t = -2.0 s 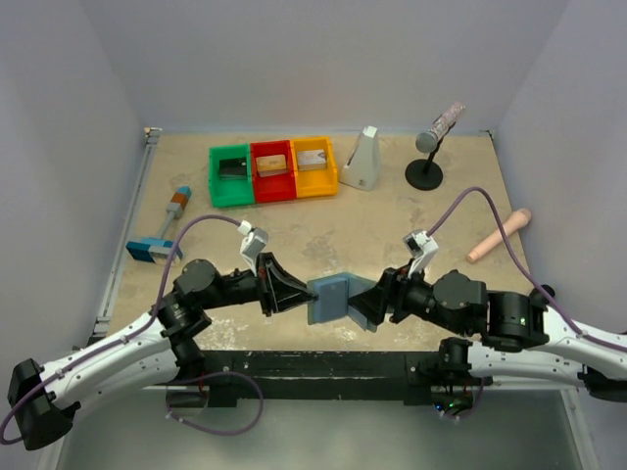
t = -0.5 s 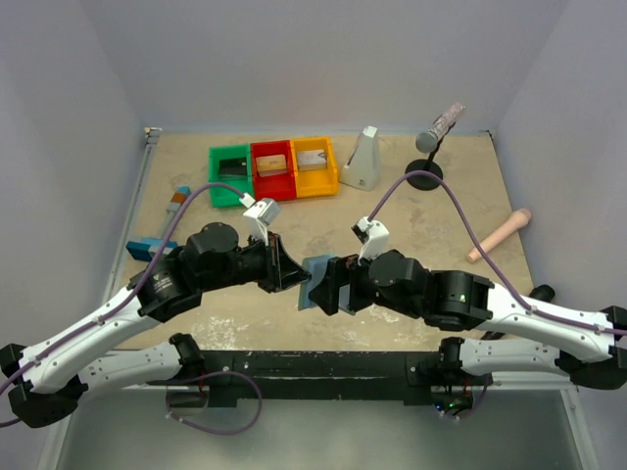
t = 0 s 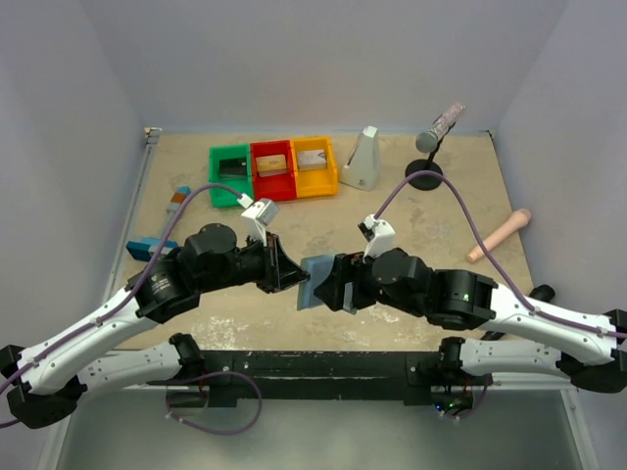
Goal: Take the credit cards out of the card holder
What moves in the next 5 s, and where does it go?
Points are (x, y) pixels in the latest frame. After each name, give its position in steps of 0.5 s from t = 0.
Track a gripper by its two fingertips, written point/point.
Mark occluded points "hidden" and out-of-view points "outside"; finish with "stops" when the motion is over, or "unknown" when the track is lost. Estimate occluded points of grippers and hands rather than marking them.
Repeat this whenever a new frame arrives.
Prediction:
blue card holder: (326, 284) (326, 284) (326, 284) (325, 284) (325, 286) (323, 291) (321, 295) (319, 295) (311, 298) (314, 302) (318, 305)
black credit card: hidden hidden hidden (319, 285) (317, 287) (316, 292) (313, 296) (312, 296) (305, 299) stops
robot's left gripper: (308, 274)/(309, 274) (307, 274)/(308, 275) (308, 275)/(309, 276) (305, 276)/(306, 276) (302, 276)/(303, 276) (303, 283)/(304, 284) (279, 285)/(294, 289) (266, 286)/(285, 290) (283, 297)/(288, 298) (304, 295)/(309, 296) (303, 302)/(307, 302)
robot's right gripper: (316, 289)/(344, 282) (316, 290)/(344, 282) (310, 288)/(337, 281) (316, 288)/(342, 282) (326, 288)/(345, 283) (341, 288)/(344, 287) (343, 291)/(343, 291) (331, 291)/(331, 291) (326, 296)/(326, 296) (331, 303)/(332, 303) (334, 304)/(337, 304)

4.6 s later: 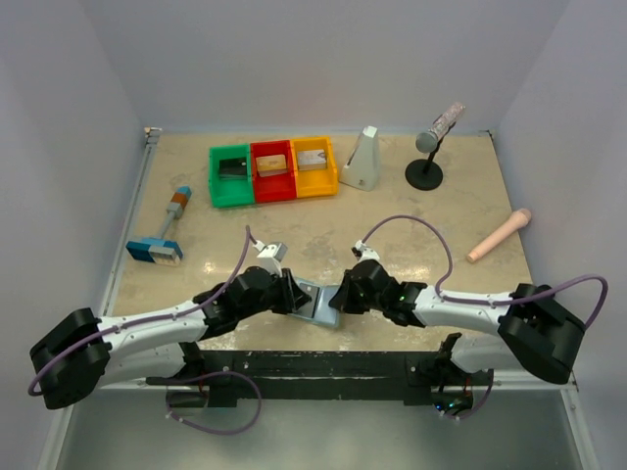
robot's left gripper: (306, 296)/(310, 297) (303, 302)/(307, 303) (300, 307)/(304, 307) (301, 306)/(305, 307) (297, 309)/(300, 309) (294, 309)/(298, 310) (292, 309)/(296, 309) (299, 301)/(304, 302) (298, 306)/(302, 306) stops
robot's right gripper: (332, 303)/(332, 303) (334, 305)/(344, 305) (338, 297)/(358, 296) (319, 289)/(324, 287) (324, 311)/(325, 311) (330, 311)/(333, 311) (329, 312)/(334, 312) (327, 311)/(337, 310) (321, 304)/(331, 304) (317, 303)/(327, 304) (316, 302)/(324, 304)

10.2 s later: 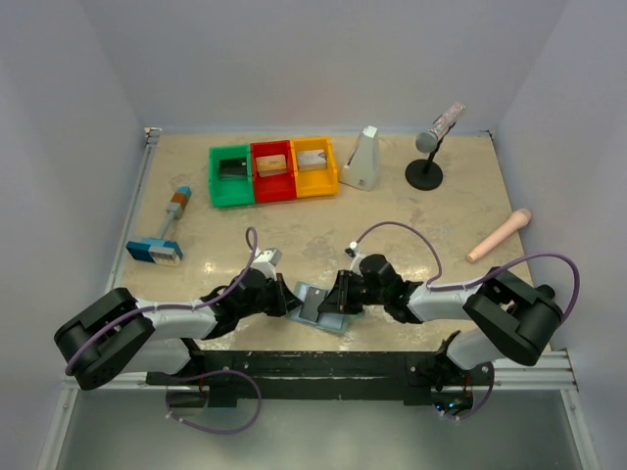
robot's left gripper: (300, 301)/(300, 301) (300, 301)/(300, 301) (298, 300)/(298, 300) (296, 300)/(296, 300) (294, 300)/(294, 300) (296, 300)/(296, 300) (295, 302)/(295, 302) (285, 306)/(290, 306) (287, 302)/(291, 302) stops
robot's right gripper: (318, 309)/(320, 309) (319, 310)/(320, 310) (321, 310)/(321, 310) (322, 310)/(323, 310) (322, 309)/(326, 309) (318, 307)/(325, 309) (316, 306)/(323, 307) (316, 306)/(323, 308) (317, 302)/(325, 304) (305, 298)/(313, 299) (305, 304)/(313, 306)

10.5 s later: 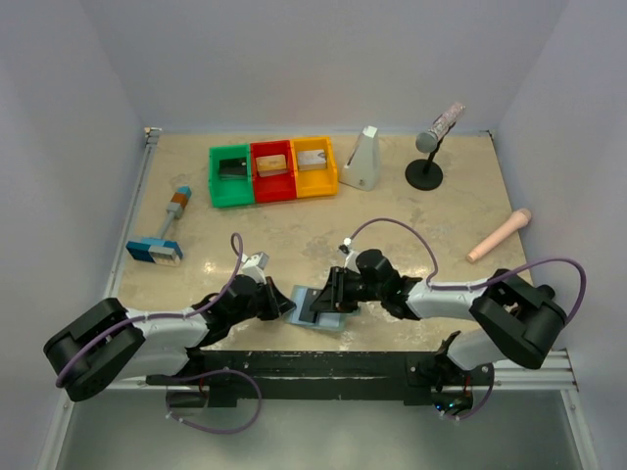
black credit card: (311, 305) (312, 305) (312, 306) (313, 306) (325, 306) (336, 298) (335, 317) (330, 333) stops
robot's left gripper: (294, 304)/(294, 304) (294, 304)/(294, 304) (294, 304)/(294, 304) (292, 305)/(292, 305) (291, 305)/(291, 305) (287, 302)/(299, 302) (301, 295)/(308, 303) (312, 305)/(309, 316) (313, 316)/(313, 325) (314, 321)/(314, 322) (312, 314)/(312, 314)
robot's right gripper: (310, 308)/(315, 309) (313, 308)/(317, 309) (316, 309)/(318, 309) (319, 310)/(319, 310) (330, 311)/(330, 311) (344, 302)/(344, 302) (345, 319)/(345, 319) (342, 334)/(342, 334) (338, 336)/(338, 336) (338, 337)/(338, 337) (338, 338)/(347, 325)

